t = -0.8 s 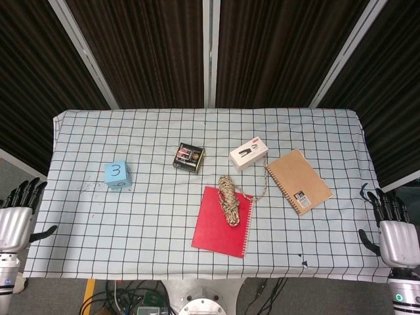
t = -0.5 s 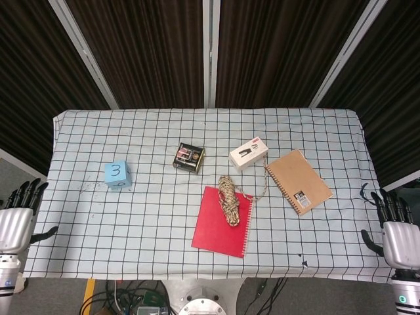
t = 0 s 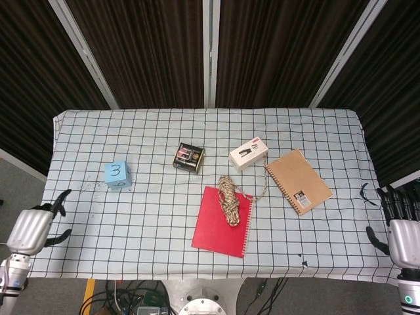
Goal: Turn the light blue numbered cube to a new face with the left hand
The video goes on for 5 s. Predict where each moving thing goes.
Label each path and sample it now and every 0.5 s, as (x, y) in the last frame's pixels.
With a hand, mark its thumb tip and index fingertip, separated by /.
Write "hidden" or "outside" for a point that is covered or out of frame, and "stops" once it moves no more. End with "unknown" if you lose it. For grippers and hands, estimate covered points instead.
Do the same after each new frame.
light blue numbered cube: (118, 175) (118, 175) (118, 175) (117, 173) (116, 172) (117, 169) (118, 167) (117, 167) (112, 165) (104, 162) (101, 163)
left robot hand: (71, 230)/(71, 190) (100, 220)/(114, 199) (122, 204)/(136, 185) (116, 200)/(128, 182) (111, 196)/(122, 179) (115, 190)/(126, 174) (121, 182)/(130, 167) (120, 174)/(128, 160) (110, 167)/(117, 154) (95, 163)/(101, 149) (81, 168)/(88, 154)

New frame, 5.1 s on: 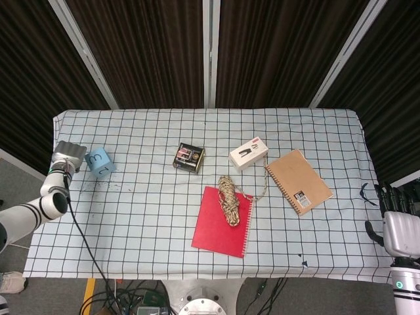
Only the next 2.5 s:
light blue numbered cube: (100, 163) (102, 165) (106, 169) (110, 173) stops
left robot hand: (79, 169)/(86, 155) (78, 176)/(87, 161) (82, 182)/(92, 166) (85, 188)/(95, 172) (84, 189)/(93, 174) (69, 177)/(76, 158)
right robot hand: (367, 222)/(375, 185) (366, 221)/(374, 184) (365, 221)/(373, 184) (364, 221)/(372, 185) (365, 221)/(374, 184) (374, 221)/(385, 185)

